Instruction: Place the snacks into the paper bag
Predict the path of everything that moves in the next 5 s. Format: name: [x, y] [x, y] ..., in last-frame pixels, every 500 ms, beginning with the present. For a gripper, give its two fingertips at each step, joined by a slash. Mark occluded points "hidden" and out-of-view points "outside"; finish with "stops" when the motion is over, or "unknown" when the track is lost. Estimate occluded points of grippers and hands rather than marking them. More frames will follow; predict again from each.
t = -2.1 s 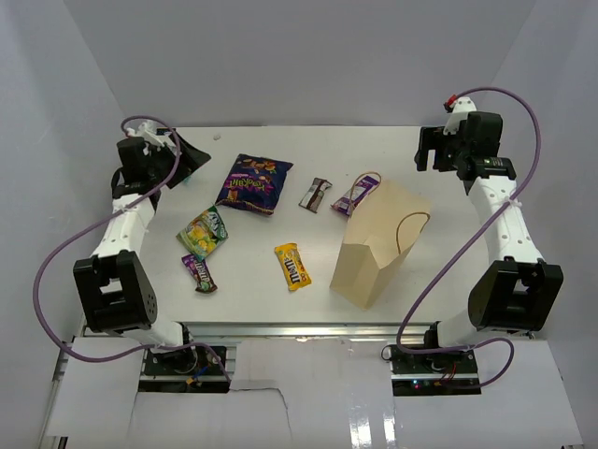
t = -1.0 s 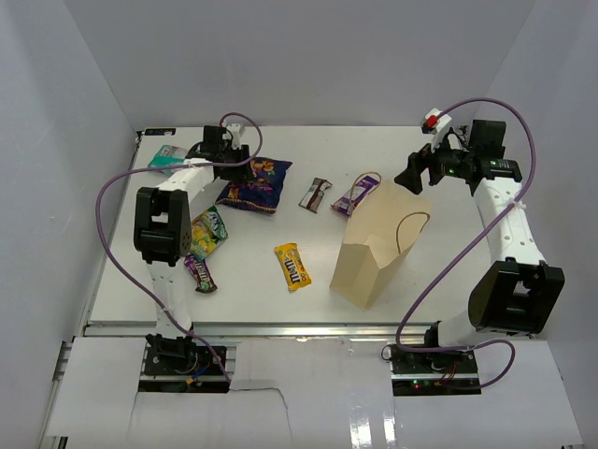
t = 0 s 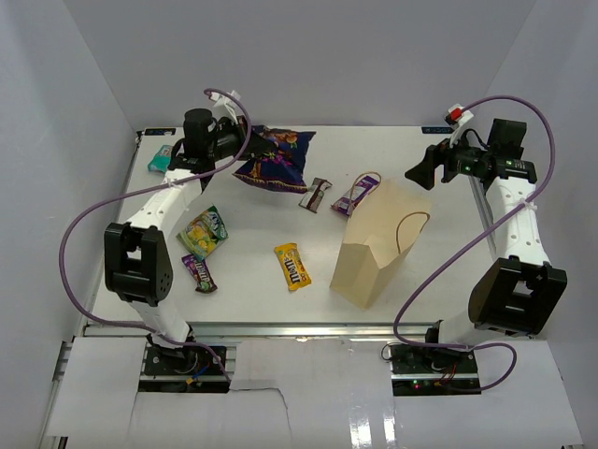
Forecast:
dark blue chip bag: [277, 159] [308, 126] [362, 121] [392, 163] [390, 189] [392, 206] [393, 217] [392, 213] [391, 210] [388, 222] [403, 235]
brown paper bag: [378, 243] [378, 243] [378, 243] [378, 243] [379, 244] [380, 245] [383, 246] [383, 246] [382, 246] [387, 244] [406, 243]
robot's left gripper: [272, 143]/[272, 143] [312, 100]/[312, 100] [361, 94]/[361, 94] [394, 143]/[394, 143] [396, 169]/[396, 169] [399, 185]/[399, 185] [397, 167]/[410, 186] [395, 165]/[407, 181] [340, 151]/[363, 169] [320, 168]/[346, 183] [319, 173]/[345, 188]
robot's right gripper: [406, 173]/[426, 158] [407, 172]/[427, 157] [417, 167]/[440, 156] [426, 163]/[451, 153] [426, 165]/[451, 156] [426, 165]/[451, 156] [426, 166]/[451, 156] [420, 167]/[441, 153] [403, 170]/[412, 135] [391, 219]/[392, 205] [389, 198]/[396, 170]

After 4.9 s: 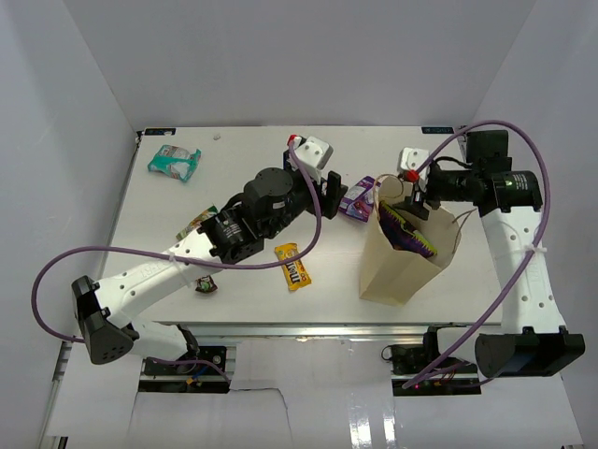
small brown snack bar: hidden [315, 195] [315, 195] [315, 195] [301, 184] [291, 170] [382, 157] [416, 178] [420, 195] hidden hidden
yellow M&M's packet: [292, 267] [292, 267] [292, 267] [292, 267] [292, 267] [292, 267] [292, 267] [292, 267] [293, 266] [294, 266] [321, 204]
robot's left gripper: [320, 172]/[346, 186] [278, 186]/[306, 194] [249, 231]/[273, 229] [243, 239]/[267, 233] [243, 238]/[268, 232] [242, 239]/[267, 233] [262, 249]/[288, 242] [265, 259]/[289, 248] [267, 268]/[291, 257] [290, 264]/[296, 263] [318, 197]/[319, 198]
robot's right gripper: [392, 205]/[397, 177] [319, 190]/[326, 165] [297, 197]/[322, 184] [297, 195]/[324, 190] [305, 197]/[309, 196] [285, 168]/[285, 167] [383, 166]/[384, 164] [425, 182]/[427, 180] [398, 219]/[427, 201] [396, 220]/[425, 199] [409, 192]/[447, 177]

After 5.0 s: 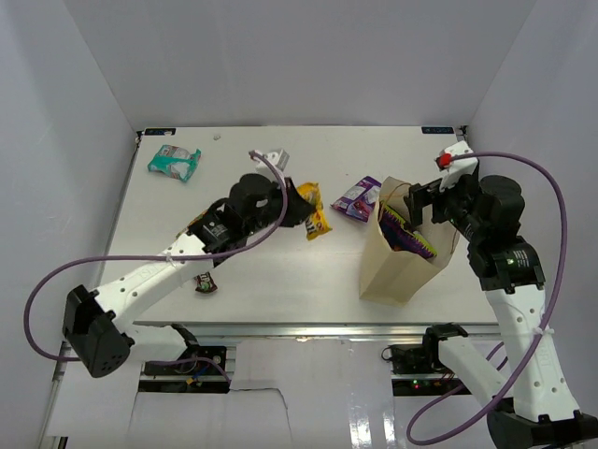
yellow M&M's packet: [313, 210] [392, 169] [413, 208] [407, 228] [402, 244] stops
purple Fox's candy bag: [360, 199] [360, 199] [360, 199] [360, 199] [360, 199] [360, 199] [356, 198] [362, 170] [396, 110] [424, 111] [429, 161]
robot's left gripper: [313, 207]/[314, 207] [406, 165]/[407, 165] [410, 187]/[427, 198] [333, 177]/[358, 193] [269, 223]/[299, 229] [259, 221]/[289, 222] [253, 223]/[283, 222] [245, 234]/[273, 229] [244, 243]/[271, 237] [230, 259]/[255, 245] [209, 271]/[231, 252]
robot's right gripper: [406, 196]/[443, 180] [445, 157]/[489, 157] [451, 141]/[497, 142] [391, 100]/[424, 88] [379, 149]/[403, 156] [362, 189]/[383, 200] [352, 202]/[369, 211] [363, 186]/[365, 187] [396, 109]/[397, 109] [442, 133]/[444, 132] [435, 176]/[436, 174]

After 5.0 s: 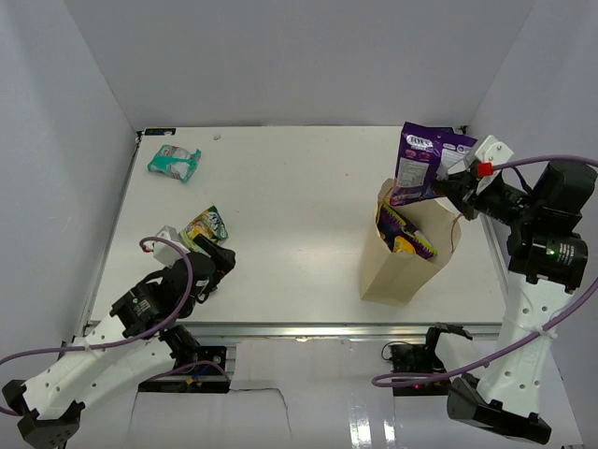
purple Fox's candy bag: [429, 163] [404, 213] [395, 231] stops
green and yellow candy bag: [203, 233] hidden [204, 231] [208, 223] [278, 182] [373, 152] [416, 189] [411, 240] stops
robot's left gripper: [209, 272]/[231, 252] [211, 268]/[237, 250] [190, 241]/[212, 221] [206, 227]/[208, 226] [268, 174]/[268, 174] [369, 138]/[369, 138] [409, 180]/[412, 182] [385, 146]/[401, 153] [195, 256]/[219, 243] [201, 276]/[217, 268] [195, 280]/[213, 271]
robot's right gripper: [434, 179]/[436, 177] [418, 218]/[440, 187] [431, 166]/[462, 144] [430, 171]/[461, 153] [434, 158]/[466, 140] [457, 142]/[499, 135] [468, 137]/[511, 135] [449, 148]/[491, 135] [436, 159]/[471, 146] [437, 163]/[473, 150] [436, 164]/[472, 151]

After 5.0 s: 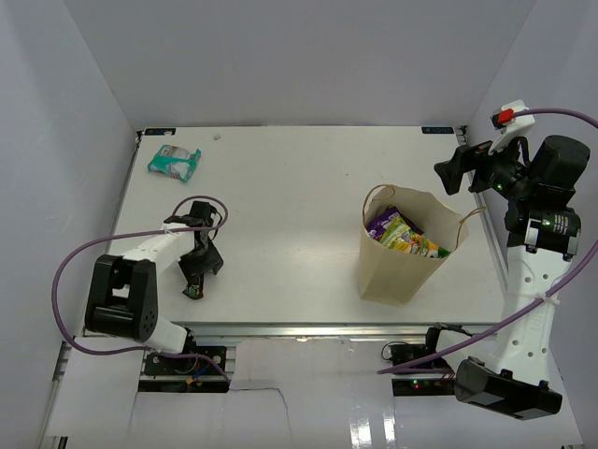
purple-brown M&M's packet: [196, 278] [196, 278] [211, 258] [287, 206] [319, 192] [324, 189] [389, 164] [396, 202] [389, 220] [383, 222] [381, 225]
teal snack bag: [174, 163] [174, 163] [174, 163] [174, 163] [174, 163] [174, 163] hidden [174, 163] [174, 161] [178, 157] [218, 174]
robot's left gripper: [196, 281]/[213, 272] [184, 273]/[211, 261] [203, 269]/[207, 267] [289, 196]/[291, 195] [330, 191]/[331, 191] [326, 188]/[334, 190] [227, 165]/[251, 157] [177, 200]/[194, 178] [170, 189]/[175, 167] [179, 168]/[179, 168] [222, 179]/[222, 179]
robot's right gripper: [437, 164]/[473, 151] [434, 165]/[470, 151] [426, 169]/[458, 151] [355, 187]/[363, 156] [314, 179]/[329, 169] [322, 170]/[323, 169] [391, 147]/[393, 143] [400, 206]/[420, 187] [400, 211]/[429, 183] [388, 214]/[413, 182] [364, 187]/[378, 162]

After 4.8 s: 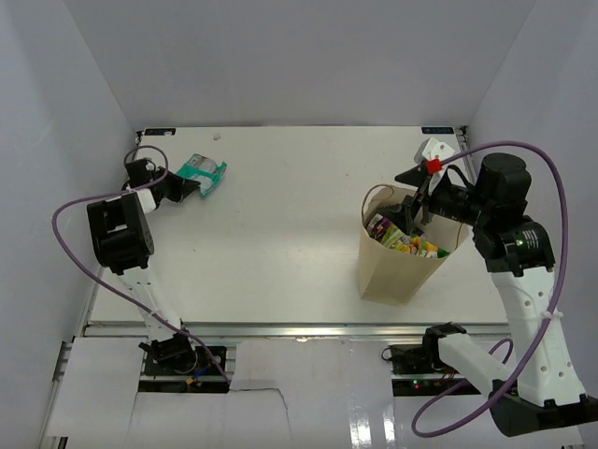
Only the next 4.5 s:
teal snack bag: [201, 175] [250, 171] [294, 169] [317, 161] [376, 145] [418, 180] [426, 216] stops
robot's left gripper: [199, 182]/[199, 182] [269, 172]/[269, 172] [282, 185]/[282, 185] [278, 184]/[282, 182] [274, 184]/[279, 189] [268, 192]/[274, 197] [256, 191]/[268, 195] [239, 176]/[259, 181] [242, 174]/[261, 178] [241, 169]/[261, 173]
robot's right gripper: [376, 207]/[394, 176] [314, 172]/[330, 158] [297, 161]/[310, 157] [310, 155]/[311, 155] [398, 137]/[399, 136] [438, 174]/[440, 173] [422, 198]/[457, 177] [463, 168]/[507, 172] [485, 175]/[532, 182] [483, 177]/[530, 184]

